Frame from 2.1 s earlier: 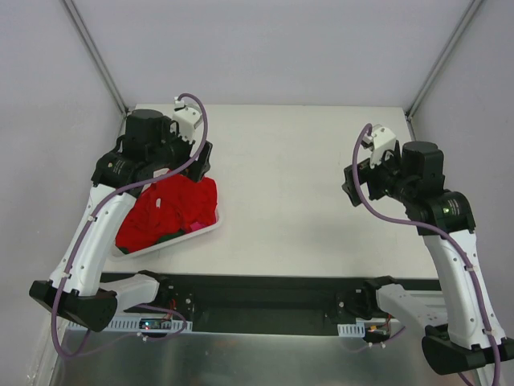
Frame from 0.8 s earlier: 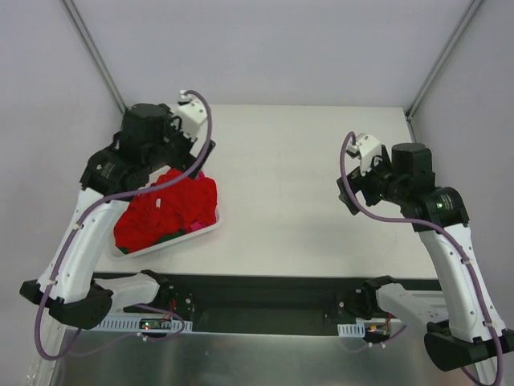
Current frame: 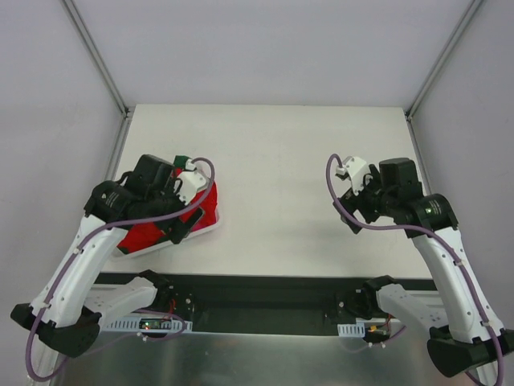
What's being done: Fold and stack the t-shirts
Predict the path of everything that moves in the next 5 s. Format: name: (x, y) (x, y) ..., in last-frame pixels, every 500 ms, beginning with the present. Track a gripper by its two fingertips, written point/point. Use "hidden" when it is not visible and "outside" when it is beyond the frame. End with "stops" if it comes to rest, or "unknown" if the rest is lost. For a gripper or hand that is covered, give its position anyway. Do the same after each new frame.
white plastic basket: (161, 209) (161, 206) (161, 202) (161, 198) (162, 180) (168, 145) (181, 136) (184, 134) (184, 134) (184, 134) (189, 123)
red t-shirt: (174, 205) (175, 201) (175, 196) (175, 192) (176, 174) (183, 141) (197, 134) (200, 133) (200, 133) (200, 133) (201, 123)
crumpled red garment: (138, 219) (136, 210) (134, 204) (134, 201) (136, 182) (146, 146) (159, 135) (163, 133) (163, 133) (163, 133) (170, 118)
pink garment: (185, 201) (184, 196) (184, 190) (184, 186) (184, 169) (190, 139) (202, 135) (206, 133) (206, 133) hidden hidden
dark green garment: (181, 164) (183, 161) (184, 156) (183, 152) (185, 138) (197, 113) (213, 108) (217, 107) hidden hidden hidden
robot's left gripper: (167, 208)/(189, 233) (157, 246)/(173, 272) (168, 219)/(184, 245) (175, 235)/(176, 237) (167, 212)/(168, 215) (172, 165)/(172, 168) (164, 144)/(166, 171) (128, 115)/(153, 138) (215, 158)/(233, 173) (222, 153)/(242, 164) (228, 152)/(231, 154)
robot's right gripper: (342, 218)/(363, 196) (340, 216)/(361, 194) (341, 215)/(362, 193) (342, 216)/(363, 194) (343, 217)/(364, 195) (344, 218)/(365, 196) (344, 221)/(365, 199) (343, 221)/(364, 199) (345, 224)/(366, 202) (345, 226)/(366, 204) (346, 229)/(367, 208)

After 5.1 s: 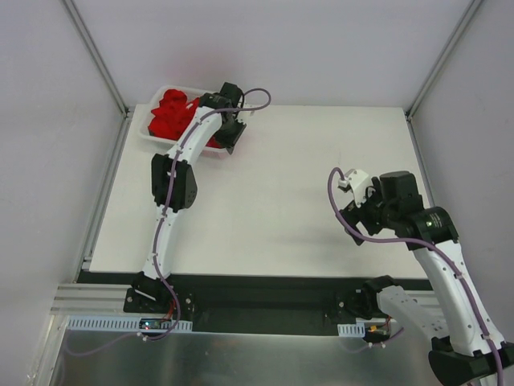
white plastic basket: (190, 121) (169, 122) (156, 123) (145, 123) stops
red t-shirt: (202, 121) (183, 121) (169, 121) (159, 120) (155, 119) (156, 117) stops
crumpled red garment: (171, 115) (150, 119) (136, 122) (126, 121) stops
robot's left gripper: (228, 151)/(231, 153) (214, 149)/(218, 151) (198, 147)/(202, 149) (180, 146)/(184, 147) (177, 144)/(181, 146) (179, 142)/(183, 144) (181, 136)/(184, 138) (181, 138)/(184, 141) (179, 143)/(199, 158) (162, 95)/(190, 110) (139, 103)/(166, 113)

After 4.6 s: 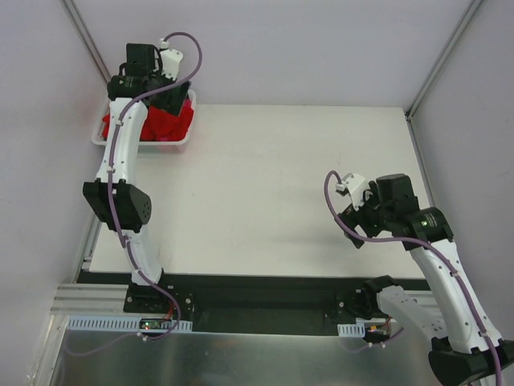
red t-shirt: (159, 117) (159, 117) (159, 117) (157, 114) (181, 113) (205, 183) (212, 229) (213, 232) (213, 232) (213, 232) (214, 227)
robot's left gripper: (150, 95)/(178, 108) (141, 107)/(167, 116) (142, 118)/(145, 119) (144, 108)/(145, 108) (172, 52)/(174, 54) (178, 122)/(185, 127) (196, 119)/(222, 148) (200, 208)/(218, 229) (211, 200)/(229, 219) (212, 209)/(229, 226) (220, 217)/(221, 217)

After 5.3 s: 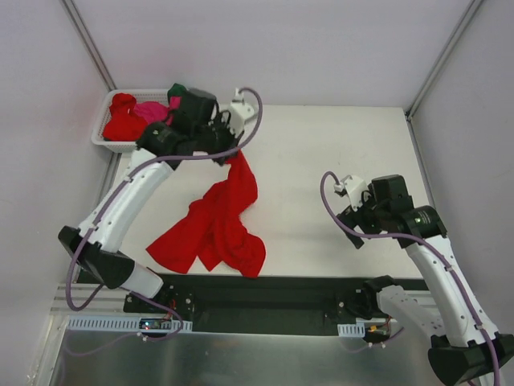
red t-shirt: (215, 223) (232, 211) (246, 214) (250, 215) (251, 214) (258, 213) (276, 215) (279, 223) stops
robot's left gripper: (238, 152)/(238, 153) (255, 152)/(255, 153) (283, 170)/(283, 171) (278, 168)/(278, 170) (280, 161)/(280, 162) (275, 178)/(275, 180) (263, 163)/(271, 197) (235, 191)/(248, 214) (219, 200)/(235, 217) (209, 189)/(226, 203) (208, 191)/(222, 203)
robot's right gripper: (348, 235)/(368, 215) (342, 205)/(365, 185) (310, 185)/(325, 167) (305, 185)/(301, 163) (293, 193)/(288, 177) (312, 178)/(312, 178) (340, 173)/(340, 173) (344, 192)/(344, 192) (346, 199)/(346, 199) stops

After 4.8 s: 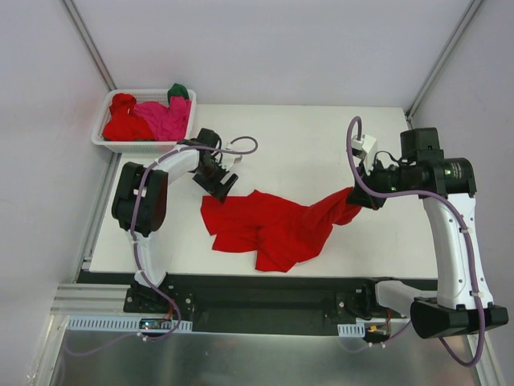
red t-shirt: (279, 227) (279, 227) (276, 225) (264, 206) (258, 181) (266, 156) (282, 146) (276, 160) (271, 185) (280, 204) (302, 213)
robot's left gripper: (209, 190)/(224, 202) (211, 203)/(220, 213) (211, 192)/(212, 192) (195, 136)/(195, 137) (166, 101)/(167, 102) (140, 82)/(142, 83) (111, 70)/(113, 71) (75, 86)/(78, 87) (22, 131)/(25, 131) (155, 99)/(156, 100) (188, 103)/(209, 124)
robot's right gripper: (347, 200)/(347, 200) (345, 199)/(345, 199) (346, 203)/(346, 203) (354, 200)/(354, 200) (374, 173)/(374, 173) (412, 138)/(412, 138) (443, 126)/(443, 126) (450, 137)/(450, 137) (475, 161)/(475, 161) (402, 133)/(402, 133) (379, 152)/(406, 138)

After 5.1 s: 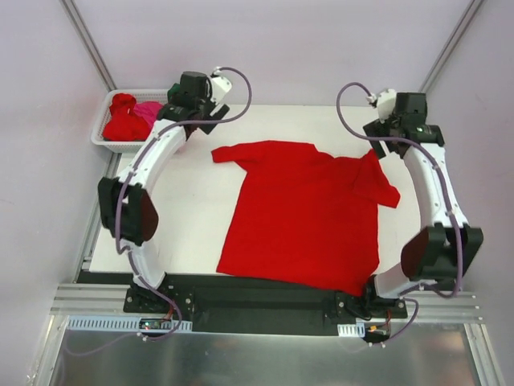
red t-shirt: (305, 215) (305, 215) (305, 215) (305, 215) (305, 215) (289, 209) (272, 203) (267, 199) (262, 196) stops
robot's left gripper: (184, 99)/(207, 120) (196, 206)/(215, 226) (216, 228)/(223, 255) (232, 220)/(235, 247) (244, 228)/(245, 253) (231, 234)/(231, 235) (196, 173)/(197, 174) (191, 165)/(199, 191) (223, 211)/(228, 239) (223, 221)/(232, 247) (199, 215)/(216, 234)
robot's right gripper: (383, 148)/(412, 134) (391, 158)/(425, 144) (379, 171)/(410, 155) (380, 172)/(412, 156) (380, 175)/(411, 159) (380, 176)/(411, 159) (378, 178)/(408, 162) (378, 179)/(408, 163) (349, 210)/(368, 191) (334, 240)/(344, 220) (328, 234)/(341, 217)

